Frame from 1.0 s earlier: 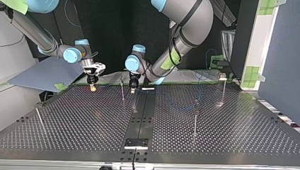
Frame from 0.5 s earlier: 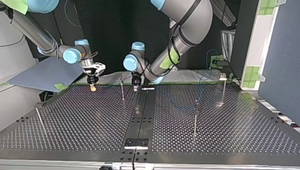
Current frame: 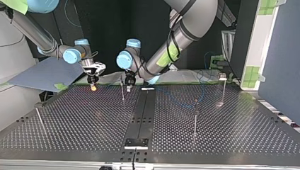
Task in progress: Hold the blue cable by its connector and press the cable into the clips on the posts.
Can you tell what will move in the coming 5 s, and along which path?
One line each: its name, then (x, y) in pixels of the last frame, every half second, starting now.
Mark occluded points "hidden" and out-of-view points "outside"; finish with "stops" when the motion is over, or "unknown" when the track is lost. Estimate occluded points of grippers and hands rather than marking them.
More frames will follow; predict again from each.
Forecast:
robot's left gripper: (130, 89) (128, 83) (127, 78) (126, 77) (126, 76) (126, 76) (126, 77) (125, 76) (126, 78) (129, 79) (130, 77)

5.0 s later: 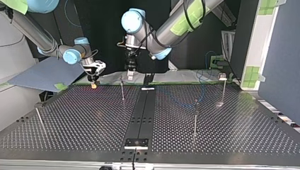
blue cable: (174, 101) (174, 101) (173, 101) (170, 100) (167, 100) stops
robot's left gripper: (130, 77) (135, 74) (139, 69) (144, 59) (149, 46) (152, 42) stops
robot's right gripper: (96, 84) (95, 83) (93, 84) (86, 86) (75, 92) stops

